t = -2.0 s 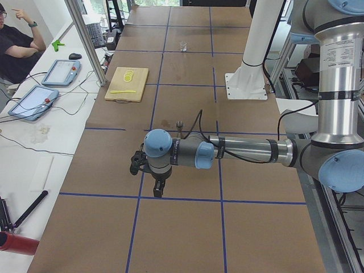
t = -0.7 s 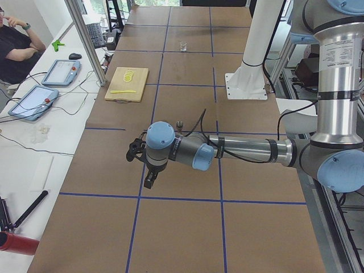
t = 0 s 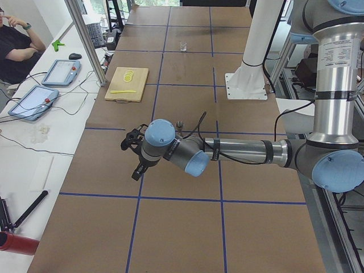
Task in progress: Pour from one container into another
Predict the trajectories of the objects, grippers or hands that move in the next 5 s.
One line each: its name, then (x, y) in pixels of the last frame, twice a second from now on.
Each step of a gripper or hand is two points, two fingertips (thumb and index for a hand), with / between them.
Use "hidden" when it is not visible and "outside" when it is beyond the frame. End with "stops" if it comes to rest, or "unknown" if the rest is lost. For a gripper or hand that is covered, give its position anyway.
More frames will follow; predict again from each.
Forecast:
robot's left gripper: (138, 176)/(151, 160) (134, 173)/(148, 158) (131, 161)/(147, 148) (140, 147)/(153, 134) (153, 141)/(163, 127) (158, 134)/(167, 121) (166, 130)/(173, 118) (175, 131)/(181, 119) (178, 135)/(183, 122) stops

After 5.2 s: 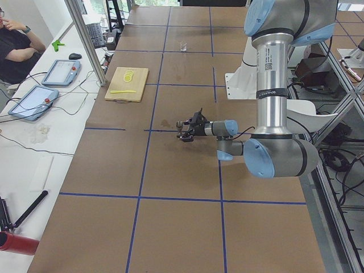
metal jigger: (180, 130) (180, 130) (179, 130) (179, 129) (179, 127) (181, 121) (183, 114) (185, 108) (183, 96) (179, 81) (177, 72)
human hand with wristwatch on the right: (6, 24)/(1, 19) (6, 24)/(1, 19) (6, 24)/(2, 19) (6, 23)/(2, 18) (6, 23)/(3, 17) (6, 23)/(3, 17) (6, 23)/(3, 16) (6, 23)/(3, 16) (8, 21)/(5, 15) (12, 18)/(8, 13) (12, 17)/(9, 12)
robot's left gripper: (177, 136)/(182, 124) (177, 136)/(180, 127) (177, 134)/(179, 130) (177, 133)/(178, 130) (177, 131)/(179, 128) (179, 124)/(180, 122) (181, 118)/(183, 116) (183, 111)/(186, 109) (180, 100)/(183, 99) (176, 84)/(179, 83) (175, 70)/(178, 70)

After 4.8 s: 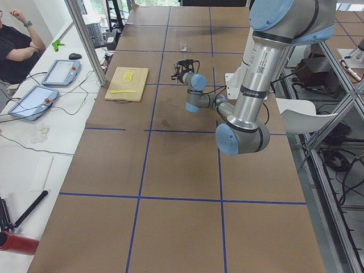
metal jigger: (177, 73) (177, 70) (178, 67) stops
human hand with wristwatch on the right: (14, 16)/(10, 12) (11, 18)/(7, 13) (8, 20)/(5, 14) (5, 21)/(3, 15) stops
robot's left gripper: (175, 75)/(178, 74) (175, 66)/(178, 66) (176, 64)/(179, 64) (177, 65)/(180, 64) stops
robot's right gripper: (179, 3)/outside (178, 2)/outside (175, 2)/outside (174, 13)/(174, 10) (176, 26)/(176, 22) (180, 37)/(181, 31) (181, 42)/(182, 36) (182, 46)/(183, 39) (183, 48)/(183, 41) (182, 50)/(183, 43) (181, 51)/(182, 44)

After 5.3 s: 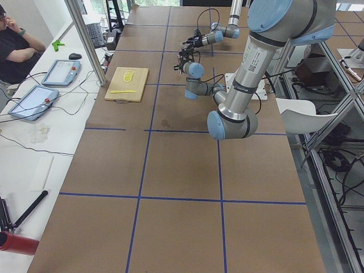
small clear glass cup: (183, 47) (183, 47) (183, 46) (182, 44) (180, 41) (178, 39) (177, 40) (178, 41) (179, 41) (180, 42) (181, 43)
human hand with wristwatch on the right: (6, 22)/(4, 16) (6, 22)/(4, 16) (6, 23)/(3, 17) (6, 24)/(3, 19) (10, 25)/(7, 20) (14, 26)/(10, 21) (16, 27)/(12, 22) (19, 22)/(15, 17) (21, 17)/(19, 11) (23, 12)/(22, 6) (22, 12)/(21, 6)
robot's right gripper: (181, 51)/(182, 44) (181, 50)/(182, 45) (180, 49)/(181, 45) (178, 47)/(179, 43) (176, 43)/(176, 39) (175, 42)/(174, 37) (173, 44)/(172, 38) (174, 48)/(173, 42) (175, 47)/(173, 40) (177, 46)/(175, 38) (178, 47)/(177, 39)

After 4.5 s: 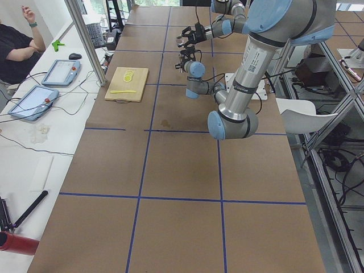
human hand with wristwatch on the right: (23, 12)/(22, 6) (22, 12)/(21, 6) (19, 13)/(17, 8) (18, 15)/(16, 10) (18, 17)/(17, 12) (20, 16)/(20, 11) (24, 13)/(24, 7) stops

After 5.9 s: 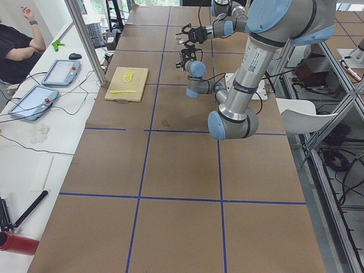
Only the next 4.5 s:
metal jigger: (182, 64) (182, 64) (179, 65) (175, 67) (173, 72) (175, 82) (177, 92) (176, 101) (175, 109) (175, 114)
small clear glass cup: (180, 40) (176, 37) (173, 34) (170, 32) (168, 31) stops
human hand with wristwatch on the right: (23, 13)/(21, 7) (10, 17)/(5, 12) (12, 20)/(9, 14) (17, 22)/(16, 15) (21, 25)/(21, 18) (24, 28)/(25, 23) (27, 32)/(29, 28) stops
robot's left gripper: (181, 64)/(184, 63) (181, 63)/(184, 63) (179, 63)/(182, 63) (173, 64)/(175, 64) (172, 72)/(175, 71) (174, 83)/(177, 83) (176, 94)/(179, 93) (182, 106)/(185, 104) (175, 113)/(178, 111) (174, 118)/(176, 115)
robot's right gripper: (176, 43)/(174, 35) (173, 41)/(171, 33) (166, 36)/(164, 28) stops

